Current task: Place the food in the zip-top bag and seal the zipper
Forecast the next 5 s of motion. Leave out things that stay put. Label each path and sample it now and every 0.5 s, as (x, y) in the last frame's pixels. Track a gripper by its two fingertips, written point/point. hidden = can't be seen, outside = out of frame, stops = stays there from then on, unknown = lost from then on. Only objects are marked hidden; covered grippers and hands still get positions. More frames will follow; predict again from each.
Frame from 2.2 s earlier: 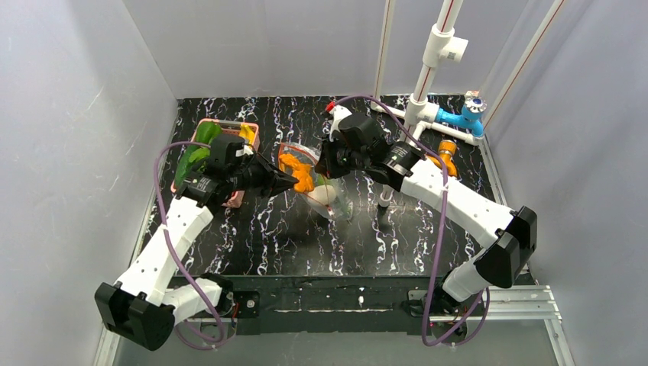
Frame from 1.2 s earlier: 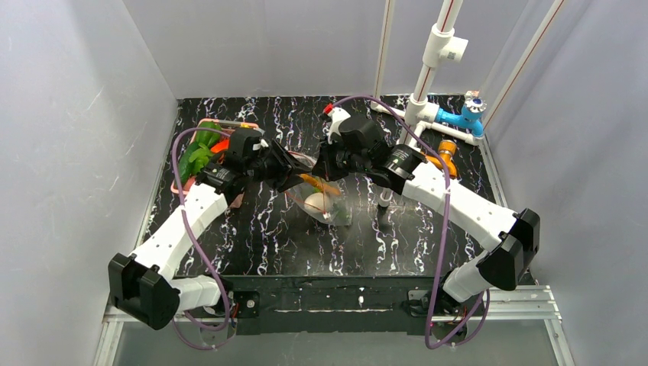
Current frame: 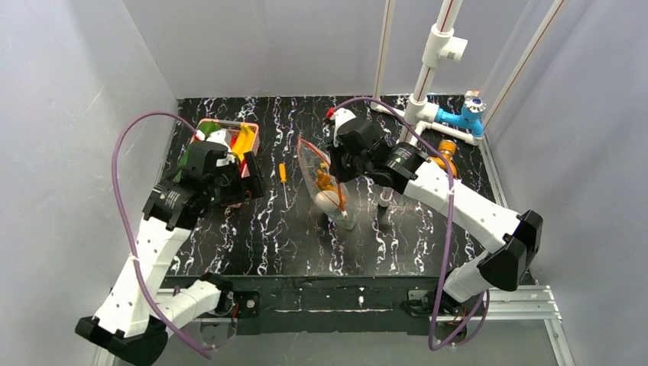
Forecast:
robot's left gripper: (237, 192)/(267, 188) (226, 175)/(252, 171) (191, 183)/(215, 172) (200, 189)/(219, 176) (189, 184)/(203, 175) (189, 183)/(197, 178) (190, 187)/(201, 182) (190, 187)/(203, 181) (194, 187)/(201, 184) (198, 183)/(204, 180) (202, 177)/(208, 174)
robot's right gripper: (331, 169)/(331, 169) (332, 169)/(332, 169) (330, 171)/(330, 171) (327, 170)/(327, 170) (324, 172)/(324, 172) (321, 174)/(321, 174) stops

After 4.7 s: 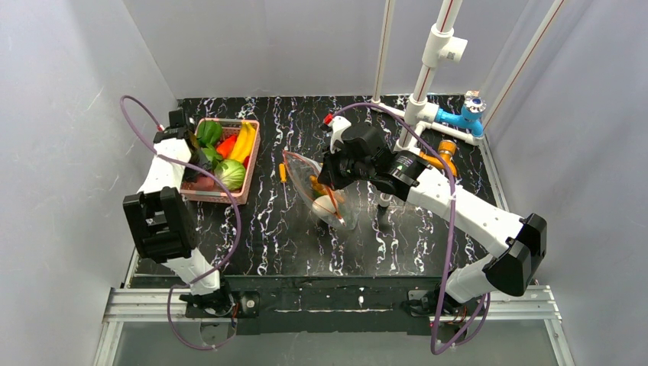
pink peach: (204, 182) (209, 178) (211, 172) (228, 166) (277, 159) (302, 159) (299, 179) (313, 183) (316, 185) stops
robot's left gripper: (198, 179)/(205, 176) (203, 177)/(209, 174) (203, 174)/(209, 170) (221, 172)/(227, 167) (266, 167)/(271, 164) (289, 168)/(293, 165) (287, 187)/(292, 184) (305, 185)/(310, 182) (298, 190)/(320, 182) (271, 179)/(297, 176) (230, 178)/(262, 172)
robot's right gripper: (319, 178)/(319, 178) (319, 178)/(319, 178) (318, 178)/(318, 178) (319, 176)/(319, 176) (317, 165)/(317, 165) (318, 163)/(318, 163) (319, 160)/(319, 160) (315, 163)/(315, 163) (315, 166)/(315, 166) (322, 169)/(322, 169) (328, 171)/(328, 171)

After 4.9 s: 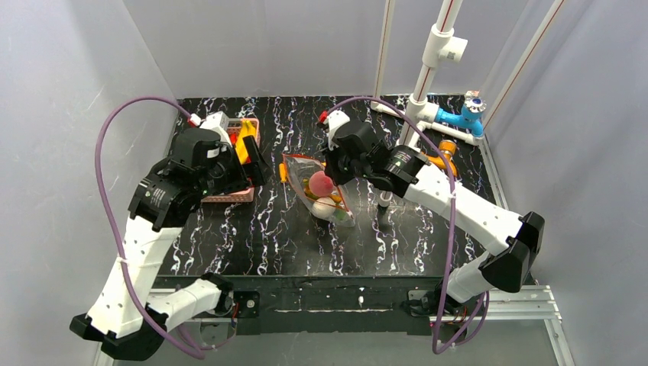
robot's left gripper: (242, 178)/(272, 173) (217, 176)/(246, 166) (242, 155)/(252, 151) (243, 152)/(252, 150) (232, 149)/(241, 146) (239, 158)/(249, 155) (238, 162)/(249, 159) (235, 155)/(252, 151) (228, 166)/(246, 162) (220, 177)/(243, 174) (218, 178)/(243, 172)

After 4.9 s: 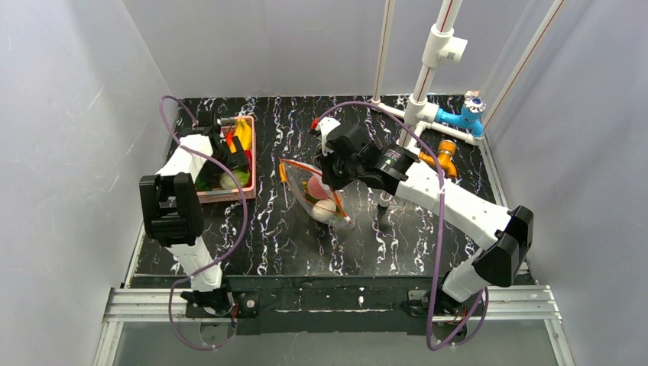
light green cabbage: (234, 175) (234, 172) (236, 167) (265, 158) (291, 160) (297, 177) (304, 184) (307, 197) (310, 204) stops
white egg-shaped vegetable: (324, 209) (324, 209) (322, 207) (321, 206) (323, 207) (325, 210) (322, 209) (329, 207) (335, 204) stops
robot's left gripper: (221, 180)/(246, 172) (226, 175)/(241, 169) (225, 169)/(240, 163) (258, 165)/(269, 160) (290, 174)/(296, 170) (288, 183)/(297, 179) (288, 190)/(311, 183) (281, 184)/(304, 179) (225, 177)/(258, 173) (204, 175)/(235, 169) (178, 170)/(203, 158)
robot's right gripper: (324, 179)/(324, 179) (323, 178)/(323, 178) (319, 172)/(319, 172) (318, 166)/(318, 166) (317, 166)/(317, 166) (318, 165)/(318, 165) (315, 164)/(315, 164) (317, 168)/(317, 168) (318, 170)/(318, 170) stops

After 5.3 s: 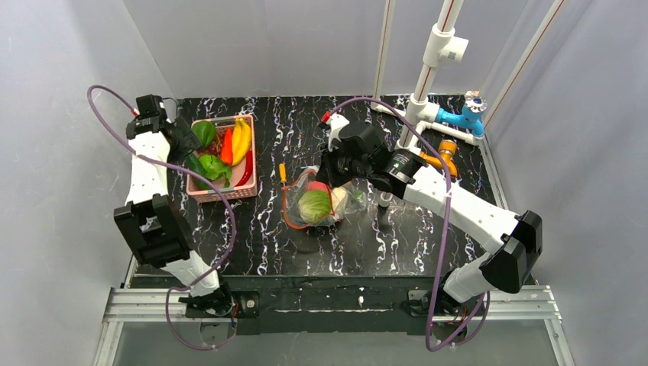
clear zip-top bag with orange zipper: (320, 198) (320, 198) (320, 198) (320, 198) (315, 201) (307, 198) stops
light green cabbage: (314, 206) (314, 206) (314, 206) (314, 206) (308, 209) (299, 208) stops
dark green cucumber: (197, 171) (197, 171) (197, 171) (198, 161) (234, 146) (264, 153) (278, 179) (288, 187) (306, 191) (313, 196) (330, 204)
white egg-shaped vegetable: (338, 202) (338, 202) (338, 202) (338, 202) (334, 209) (326, 213) (324, 212) (321, 214) (320, 217) stops
robot's left gripper: (176, 165)/(197, 153) (185, 164)/(200, 155) (188, 160)/(196, 156) (184, 144)/(192, 140) (208, 125)/(214, 119) (247, 141)/(252, 137) (261, 168)/(267, 165) (277, 178)/(282, 175) (290, 178)/(295, 175) (292, 184)/(300, 180) (280, 187)/(301, 183)
robot's right gripper: (317, 176)/(317, 176) (317, 176)/(317, 176) (317, 176)/(317, 176) (317, 176)/(317, 176) (315, 176)/(315, 176) (308, 163)/(308, 163) (304, 164)/(304, 164) stops

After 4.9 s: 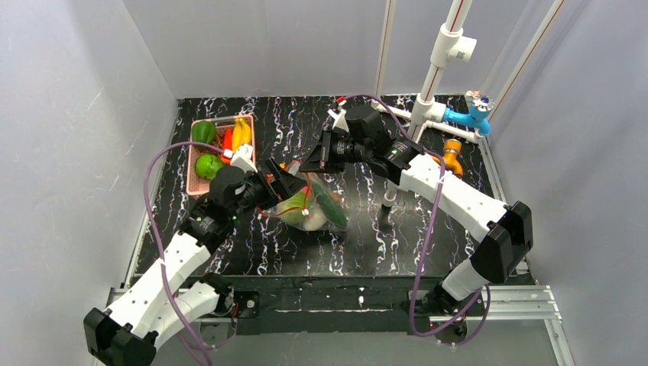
clear zip-top bag with orange zipper: (306, 200) (308, 200) (310, 203) (315, 206) (311, 212) (300, 217) (292, 215) (289, 214) (285, 217) (284, 220) (290, 227)
pink peach: hidden (305, 198) (308, 200) (311, 203) hidden hidden (268, 219) (268, 219) (266, 223) (264, 225) (273, 238)
light green cabbage: (294, 208) (296, 209) (301, 212) (306, 216) (305, 218) (298, 219) (293, 216) (291, 215) (288, 217) (286, 219) (289, 224)
dark green cucumber: (329, 204) (332, 204) (336, 206) (340, 208) (334, 220) (323, 235) (313, 238) (309, 240) (307, 241) (306, 241) (317, 238)
white egg-shaped vegetable: (314, 217) (317, 218) (322, 221) (325, 224) (316, 233) (299, 241) (293, 240) (290, 240) (289, 241) (289, 243) (301, 244)
robot's left gripper: (286, 191)/(305, 185) (259, 197)/(283, 194) (257, 229)/(278, 222) (280, 216)/(287, 213) (284, 203)/(284, 203) (284, 197)/(284, 197) (277, 195)/(277, 195) (275, 197)/(275, 197) (271, 202)/(271, 202) (268, 204)/(268, 204) (240, 203)/(260, 199)
robot's right gripper: (301, 166)/(301, 166) (303, 168)/(303, 168) (307, 173)/(307, 173) (309, 178)/(309, 178) (310, 192)/(310, 192) (298, 209)/(301, 206) (309, 220)/(328, 198) (314, 228)/(329, 205) (304, 223)/(315, 202) (301, 224)/(307, 211) (307, 216)/(307, 216)

